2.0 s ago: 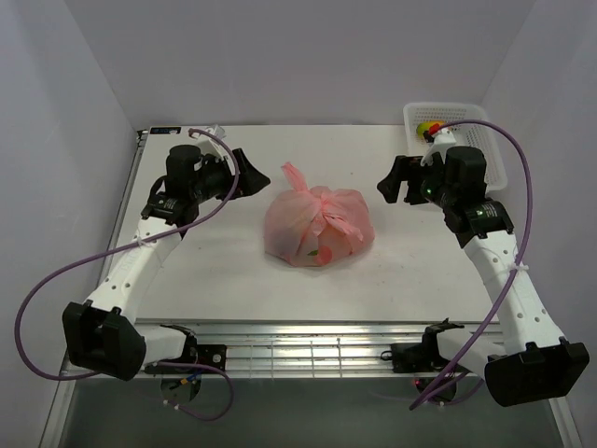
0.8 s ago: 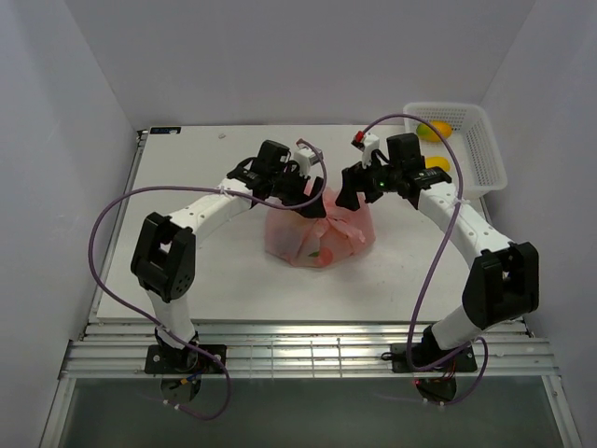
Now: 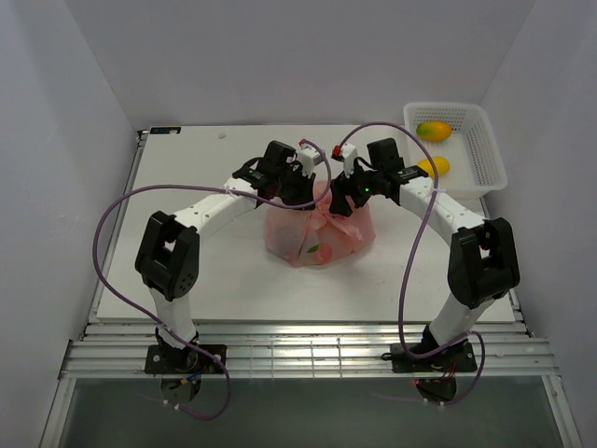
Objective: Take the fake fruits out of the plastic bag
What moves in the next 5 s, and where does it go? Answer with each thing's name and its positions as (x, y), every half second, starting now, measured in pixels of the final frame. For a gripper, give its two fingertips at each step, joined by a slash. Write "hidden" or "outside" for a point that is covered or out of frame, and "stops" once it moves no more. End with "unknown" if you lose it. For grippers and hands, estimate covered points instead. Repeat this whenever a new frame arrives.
pink plastic bag: (319, 225) (321, 222) (310, 214) (306, 221) (308, 224) (309, 226) (317, 234) stops
robot's left gripper: (314, 207)/(314, 207) (298, 200)/(298, 200) (242, 196)/(242, 196) (260, 197)/(260, 197) (264, 202)/(264, 202) (260, 202)/(260, 202) (251, 207)/(251, 207) (257, 215)/(284, 220) (275, 191)/(302, 211) (281, 201)/(302, 230) (291, 214)/(311, 244)
robot's right gripper: (330, 209)/(342, 195) (348, 198)/(348, 198) (370, 204)/(371, 204) (352, 211)/(367, 197) (311, 200)/(322, 170) (329, 198)/(329, 198) (368, 201)/(368, 201) (357, 204)/(357, 204) stops

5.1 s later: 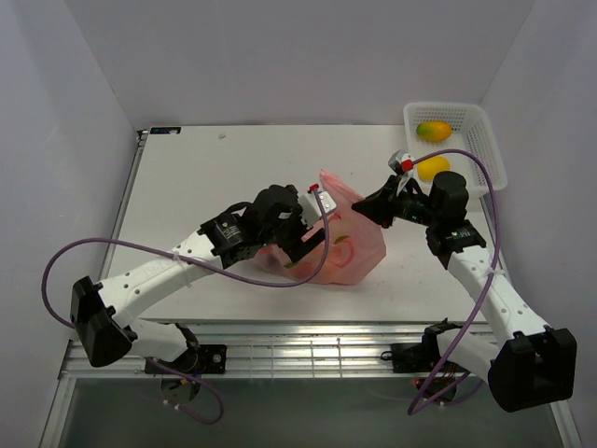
pink plastic bag: (319, 238) (319, 239) (315, 233) (311, 194) (307, 132) (309, 165) (311, 199) stops
yellow banana bunch: hidden hidden (311, 234) hidden hidden hidden (307, 195) hidden hidden (308, 196) (308, 197)
robot's left gripper: (291, 213)/(311, 243) (290, 203)/(307, 228) (279, 183)/(279, 183) (251, 136)/(251, 136) (237, 99)/(237, 99) (262, 207)/(262, 207) (271, 199)/(271, 199) (268, 198)/(268, 198) (271, 199)/(271, 199) (271, 203)/(271, 203) (274, 206)/(274, 206)
robot's right gripper: (352, 204)/(352, 204) (351, 206)/(352, 206) (354, 204)/(354, 204) (351, 164)/(351, 163) (353, 109)/(353, 109) (349, 210)/(364, 190) (300, 238)/(308, 205) (282, 229)/(303, 213) (296, 208)/(322, 202) (299, 222)/(326, 215) (301, 221)/(328, 213)

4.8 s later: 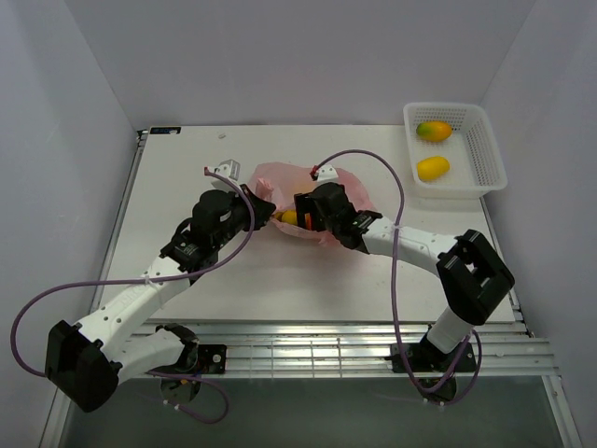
orange: (313, 221) hidden hidden (315, 197) (346, 168) (439, 140) (467, 172) (461, 172) (461, 168) (468, 165) (469, 165)
robot's left gripper: (274, 205)/(274, 205) (274, 208)/(274, 208) (275, 212)/(275, 212) (276, 211)/(276, 211) (275, 211)/(275, 211) (275, 211)/(275, 211) (277, 211)/(277, 211) (276, 210)/(276, 210) (278, 211)/(278, 211) (283, 214)/(283, 214) (286, 216)/(286, 216)
robot's right gripper: (299, 218)/(326, 211) (307, 226)/(332, 215) (307, 232)/(331, 219) (307, 216)/(329, 204) (310, 198)/(333, 182) (424, 132)/(452, 133) (443, 138)/(470, 144) (315, 192)/(331, 172) (302, 222)/(324, 215) (292, 220)/(318, 216) (284, 226)/(310, 222)

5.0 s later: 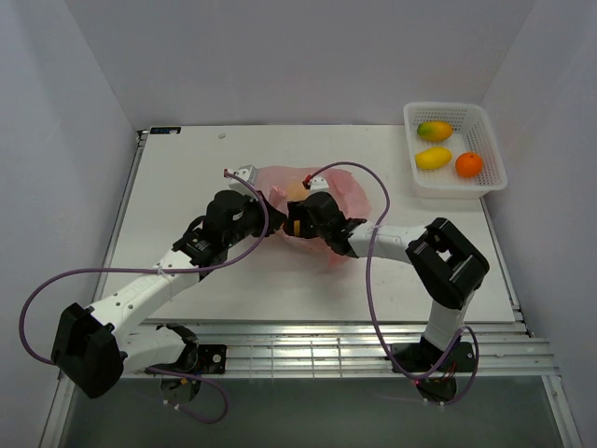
yellow lemon: (293, 226) (292, 227) hidden hidden (390, 147) (422, 153) (451, 159) (457, 179) stops
robot's right gripper: (284, 226)/(310, 222) (283, 223)/(309, 219) (288, 224)/(308, 219) (299, 219)/(320, 211) (332, 191)/(353, 182) (432, 132)/(456, 136) (443, 141)/(471, 147) (310, 209)/(327, 192) (301, 231)/(323, 223) (296, 216)/(320, 207) (301, 201)/(325, 188)

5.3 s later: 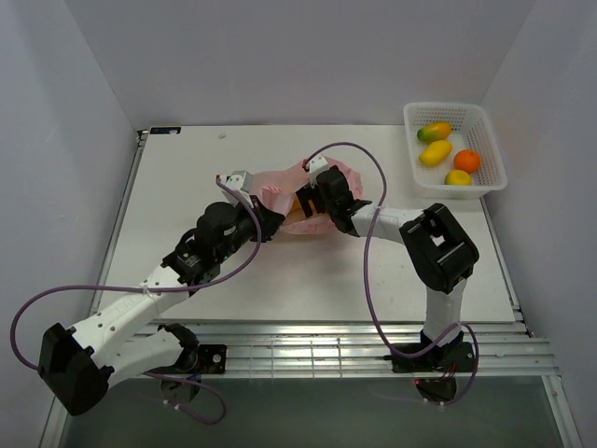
pink plastic bag: (307, 198) (305, 196) (300, 193) (295, 195) (296, 196) (301, 201) (308, 199) (311, 189) (312, 187) (317, 184) (320, 182)
yellow banana bunch: (306, 198) (304, 197) (302, 197) (300, 197) (300, 194) (306, 204) (313, 197) (315, 172) (318, 182) (357, 151) (430, 105)
robot's left gripper: (283, 215)/(283, 215) (281, 215)/(281, 215) (283, 213)/(283, 213) (280, 213)/(280, 213) (278, 214)/(278, 214) (280, 215)/(280, 215) (281, 213)/(281, 213) (284, 209)/(284, 209) (277, 207)/(277, 207) stops
robot's right gripper: (306, 201)/(329, 188) (310, 219)/(329, 201) (297, 194)/(318, 178) (294, 204)/(311, 188) (307, 204)/(314, 198) (320, 221)/(327, 215) (349, 206)/(358, 199) (334, 181)/(340, 174) (339, 203)/(344, 196) (367, 154)/(374, 148) (445, 137)/(456, 140)

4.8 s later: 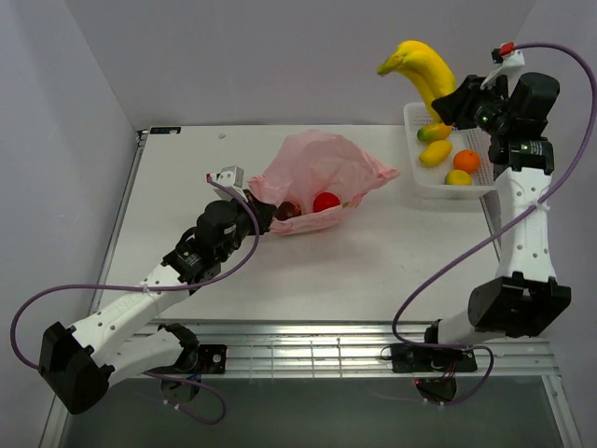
pink plastic bag: (320, 182) (321, 182) (320, 181) (317, 181) (310, 183) (309, 186) stops
yellow lemon: (458, 180) (466, 181) hidden (471, 181) stops
yellow banana bunch: (422, 77) (438, 134) (438, 159) (434, 161) stops
dark red apple: (288, 213) (288, 213) (287, 214) (286, 215) (287, 216) hidden hidden hidden hidden (313, 185) hidden
yellow mango: (436, 153) (444, 147) hidden (453, 142) stops
robot's right gripper: (432, 102)/(442, 102) (440, 142)/(467, 150) (347, 146)/(371, 126) (293, 202)/(315, 186) (280, 219)/(304, 208) (277, 230)/(301, 222) (277, 229)/(302, 220) (267, 220)/(292, 212) (275, 217)/(292, 211) (308, 194)/(328, 182) (419, 123)/(445, 123)

